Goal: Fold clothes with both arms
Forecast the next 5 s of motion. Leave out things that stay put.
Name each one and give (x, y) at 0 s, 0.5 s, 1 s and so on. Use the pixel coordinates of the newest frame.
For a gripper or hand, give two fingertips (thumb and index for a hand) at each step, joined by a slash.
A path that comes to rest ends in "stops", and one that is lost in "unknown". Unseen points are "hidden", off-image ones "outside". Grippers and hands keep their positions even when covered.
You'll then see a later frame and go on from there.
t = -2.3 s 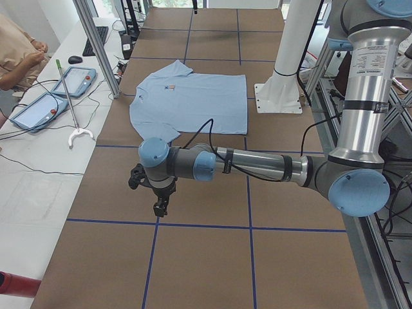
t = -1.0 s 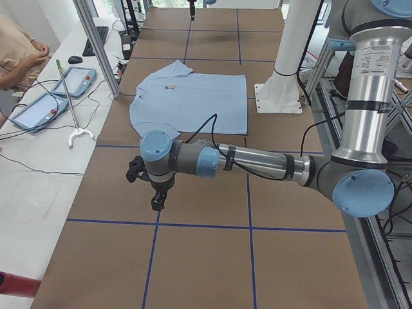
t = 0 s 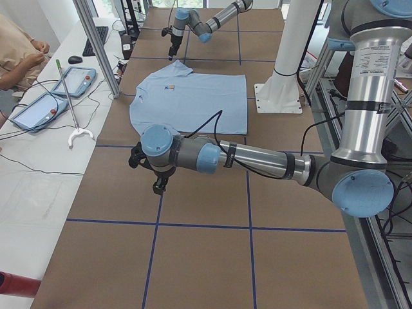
robot's left gripper: (163, 189)/(173, 168) (164, 189)/(173, 168) (164, 189)/(173, 168) (164, 190)/(173, 169) (165, 191)/(174, 169) (165, 190)/(174, 169) (165, 188)/(175, 167) (165, 169)/(173, 149) (168, 146)/(173, 129) (156, 147)/(160, 133) (153, 152)/(156, 141)
robot's right gripper: (171, 61)/(175, 56) (171, 63)/(175, 59) (175, 62)/(178, 59) (177, 62)/(180, 59) (178, 62)/(178, 62) (174, 68)/(174, 68) (167, 79)/(167, 79) (168, 88)/(171, 85) (176, 82)/(180, 78) (184, 74)/(187, 70) (186, 72)/(189, 69)

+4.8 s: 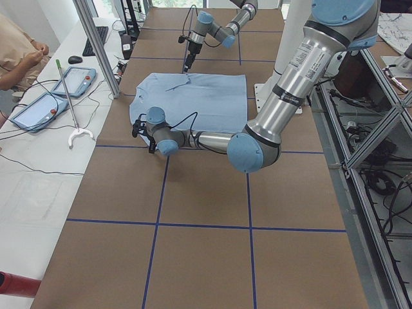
robot's left gripper: (153, 151)/(156, 139) (152, 152)/(154, 142) (151, 137)/(151, 137) (160, 117)/(160, 117) (161, 107)/(161, 107) (169, 102)/(169, 92) (184, 98)/(183, 84) (200, 94)/(198, 81) (201, 95)/(199, 81) (201, 95)/(199, 81) (209, 102)/(207, 88)
robot's right gripper: (185, 72)/(188, 69) (186, 72)/(189, 69) (186, 72)/(189, 69) (185, 72)/(189, 69) (186, 72)/(189, 69) (187, 72)/(190, 69) (208, 71)/(212, 68) (234, 77)/(239, 72) (241, 79)/(245, 74) (242, 78)/(244, 75) (243, 76)/(243, 76)

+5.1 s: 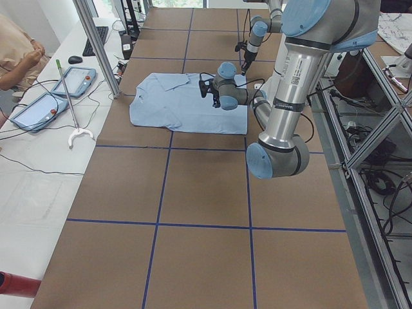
light blue T-shirt: (189, 103) (189, 103) (189, 103) (189, 103) (189, 103) (189, 102) (193, 100) (197, 98) (189, 98) (181, 98) (174, 99)
robot's left gripper: (213, 105)/(210, 92) (235, 123)/(231, 111) (245, 132)/(241, 123) (247, 136)/(243, 128) (247, 135)/(245, 131) (246, 126)/(246, 126) (255, 116)/(254, 116) (252, 110)/(252, 110) (215, 106)/(215, 106) (186, 112)/(186, 112) (163, 115)/(163, 115)
robot's right gripper: (243, 75)/(243, 75) (243, 75)/(243, 75) (242, 75)/(243, 74) (242, 74)/(243, 74) (242, 74)/(242, 74) (242, 74)/(242, 73) (245, 65)/(245, 65) (241, 59)/(242, 59) (212, 60)/(212, 60) (184, 60)/(184, 59) (168, 64)/(168, 64)

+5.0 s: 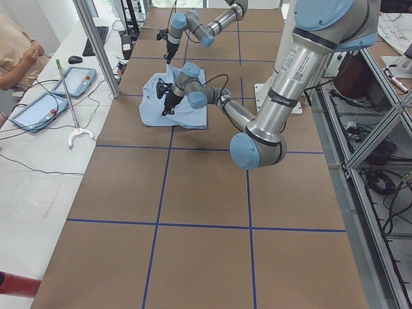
light blue T-shirt: (174, 98) (172, 99) (170, 100) (170, 100) (170, 100) (170, 100) (170, 100) (170, 100) (180, 94) (196, 89) (211, 86)
hand on the left: (35, 46)/(38, 50) (35, 46)/(38, 50) (35, 46)/(37, 50) (35, 47)/(38, 50) (36, 48)/(39, 51) (37, 49)/(40, 52) (38, 49)/(40, 52) (38, 50)/(41, 52) (37, 50)/(40, 53) (31, 49)/(33, 52) (23, 49)/(25, 52)
hand on the right: (42, 50)/(40, 55) (42, 50)/(40, 55) (41, 50)/(40, 55) (42, 50)/(40, 55) (42, 50)/(41, 55) (43, 50)/(42, 55) (43, 50)/(42, 55) (44, 50)/(42, 55) (44, 50)/(42, 55) (36, 48)/(35, 54) (26, 45)/(27, 52)
robot's left gripper: (164, 115)/(164, 115) (152, 118)/(152, 118) (146, 121)/(146, 121) (144, 124)/(144, 121) (145, 120)/(145, 114) (150, 118)/(151, 111) (151, 118)/(151, 111) (151, 119)/(151, 112) (152, 117)/(152, 110) (166, 106)/(165, 98) (196, 102)/(193, 91)
robot's right gripper: (169, 63)/(169, 63) (162, 66)/(162, 66) (160, 68)/(160, 68) (159, 68)/(159, 68) (161, 67)/(166, 63) (187, 69)/(194, 65) (195, 73)/(201, 70) (199, 73)/(199, 72) (208, 64)/(208, 64) (242, 59)/(242, 59) (256, 62)/(257, 61)

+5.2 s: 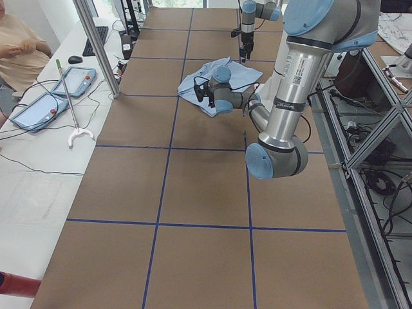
light blue T-shirt: (218, 84) (218, 84) (218, 84) (217, 85) (208, 88) (199, 92) (191, 95) (189, 96) (187, 97) stops
hand on the left: (19, 48)/(21, 52) (16, 46)/(18, 49) (16, 45)/(19, 48) (16, 44)/(20, 48) (15, 43)/(19, 47) stops
hand on the right: (21, 44)/(23, 51) (18, 43)/(19, 50) (17, 42)/(19, 49) stops
robot's left gripper: (208, 105)/(204, 95) (218, 111)/(215, 103) (216, 115)/(212, 108) (212, 114)/(211, 112) (197, 113)/(197, 113) (172, 105)/(172, 105) (149, 105)/(149, 104) (145, 106)/(145, 104) (156, 106)/(155, 98) (158, 108)/(157, 99) (160, 110)/(158, 101)
robot's right gripper: (246, 63)/(249, 61) (221, 63)/(228, 60) (218, 63)/(226, 60) (218, 63)/(226, 61) (217, 64)/(225, 61) (216, 67)/(224, 64) (214, 67)/(222, 65) (212, 71)/(219, 69) (214, 81)/(218, 76) (221, 87)/(219, 82) (222, 88)/(220, 84)

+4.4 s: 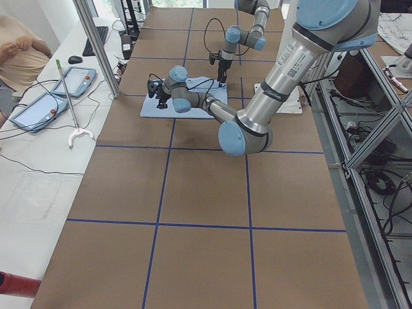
robot's right gripper: (220, 87)/(219, 80) (221, 87)/(219, 84) (224, 89)/(222, 85) (224, 88)/(223, 86) (221, 83)/(221, 83) (225, 78)/(225, 78) (228, 79)/(227, 77) (226, 79)/(226, 74) (222, 82)/(227, 78) stops

